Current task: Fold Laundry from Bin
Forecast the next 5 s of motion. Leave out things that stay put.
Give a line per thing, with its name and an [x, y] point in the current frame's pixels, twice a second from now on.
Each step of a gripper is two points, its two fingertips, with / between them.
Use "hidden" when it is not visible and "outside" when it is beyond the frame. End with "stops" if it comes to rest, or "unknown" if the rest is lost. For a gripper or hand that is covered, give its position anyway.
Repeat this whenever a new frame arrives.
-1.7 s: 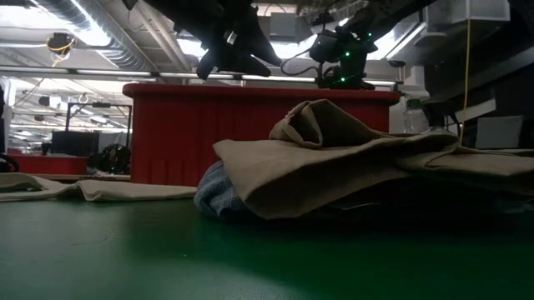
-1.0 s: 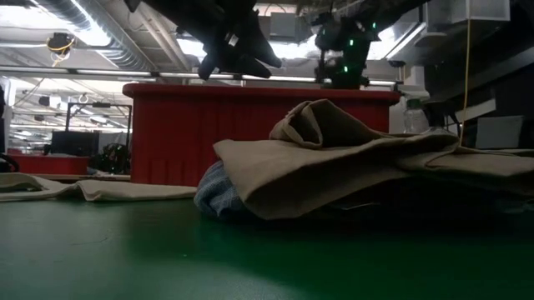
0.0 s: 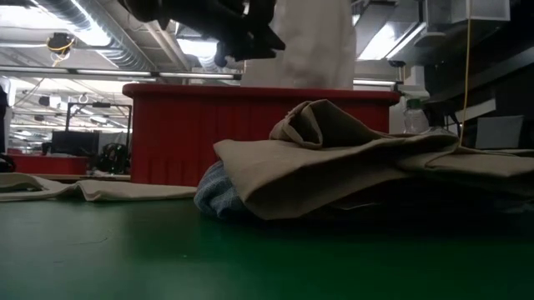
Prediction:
white shirt: [300, 71] [311, 62] [319, 54] [319, 54] [317, 54] [311, 50] [304, 45] [296, 40] [263, 35] [240, 35] [255, 33]
robot's left gripper: [278, 54]/[286, 47] [274, 34]/[282, 27] [273, 10]/[281, 3] [276, 20]/[284, 13] [281, 50]/[287, 46] outside outside outside outside outside outside

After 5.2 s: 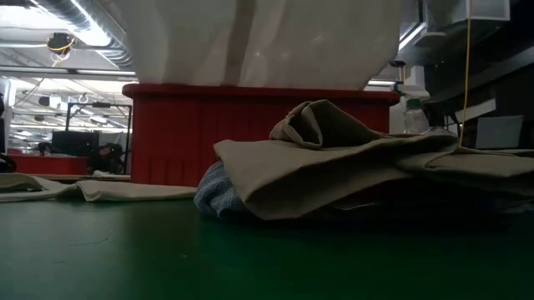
white shirt: [260, 32] [279, 30] [300, 40] [309, 35] [279, 40] [259, 92] [273, 140] [280, 153] [289, 160] [293, 164] [297, 167]
robot's left gripper: outside outside outside outside outside outside outside outside outside [361, 21]/[361, 21] [336, 42]/[337, 41]
robot's right gripper: outside outside outside outside outside outside outside outside outside [471, 49]/[472, 49] [453, 59]/[453, 59]

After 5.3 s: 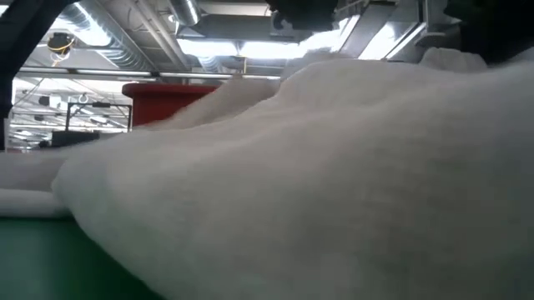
white shirt: [300, 168] [305, 171] [305, 171] [305, 171] [305, 171] [305, 171] [305, 171] [307, 171] [309, 171] [261, 165] [220, 138]
robot's left gripper: [328, 29]/[333, 28] [325, 45]/[328, 41] [325, 57]/[331, 45] [299, 89]/[302, 82] [297, 63]/[297, 44] outside [49, 108]/[35, 94] [48, 223]/[48, 234] [72, 206]/[72, 206] [98, 79]/[98, 79] [120, 53]/[120, 53]

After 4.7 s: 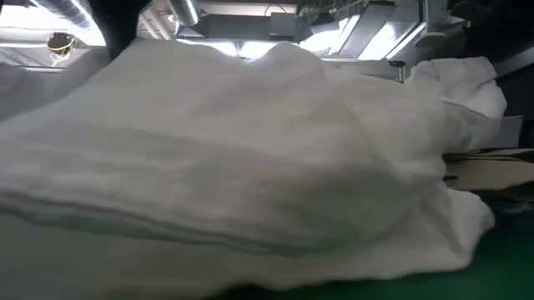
white shirt: [242, 163] [209, 130] [195, 133] [191, 145] [188, 154] [188, 154] [188, 154] [188, 154] [189, 153] [197, 148] [205, 144]
robot's left gripper: [122, 70]/[122, 70] [99, 46]/[99, 46] [81, 77]/[82, 77] [72, 96]/[78, 97] [12, 94]/[13, 93] [8, 93]/[9, 91] [46, 97]/[49, 94] [104, 84]/[109, 76] [114, 71]/[118, 59] [101, 97]/[101, 86] [82, 108]/[75, 93]
robot's right gripper: [464, 68]/[464, 68] [451, 62]/[451, 62] [432, 38]/[432, 38] [427, 38]/[431, 39] [440, 44]/[443, 50] [453, 69]/[443, 83] [449, 123]/[433, 128] [426, 142]/[412, 143] [412, 159]/[403, 157] [408, 147]/[407, 146] [364, 78]/[364, 78]

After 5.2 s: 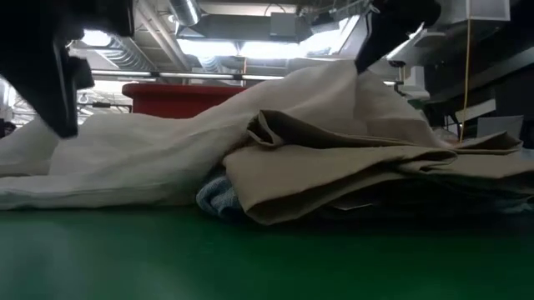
white shirt: [209, 142] [209, 142] [209, 142] [213, 137] [221, 112] [229, 79] [236, 98] [231, 125] [229, 136] stops
robot's left gripper: [69, 137]/[60, 127] [74, 175]/[49, 172] [72, 190]/[46, 194] [51, 207]/[41, 211] outside outside [126, 21]/[126, 21] [134, 95]/[134, 95] [133, 100]/[133, 100] stops
robot's right gripper: [355, 66]/[355, 66] [354, 63]/[354, 63] [354, 63]/[354, 63] [373, 66]/[373, 66] [466, 18]/[463, 19] outside [383, 23]/[383, 24] [386, 87]/[385, 87] [384, 88]/[382, 86] [390, 87]/[382, 78] [426, 88]/[414, 80]

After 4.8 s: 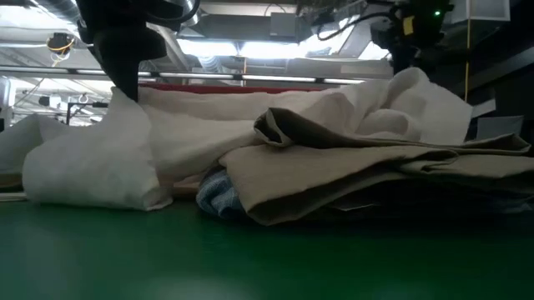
white shirt: [229, 140] [229, 140] [229, 140] [229, 140] [229, 140] [229, 140] [229, 140] [231, 139] [237, 131] [239, 126] [239, 125]
robot's left gripper: [133, 102]/[133, 102] [135, 103]/[135, 103] [138, 104]/[138, 104] [139, 104]/[139, 104] [141, 105]/[141, 105] [142, 105]/[142, 105] [143, 105]/[143, 105] [143, 105]/[143, 105] [147, 103]/[153, 108] [177, 55]/[187, 50] [140, 65]/[161, 46]
robot's right gripper: [413, 88]/[400, 79] [434, 60]/[420, 64] outside [398, 79]/[366, 80] [352, 108]/[331, 102] [352, 129]/[329, 122] [347, 153]/[334, 146] [341, 128]/[339, 127] [330, 29]/[330, 29] [329, 1]/[329, 1] [328, 4]/[328, 4]

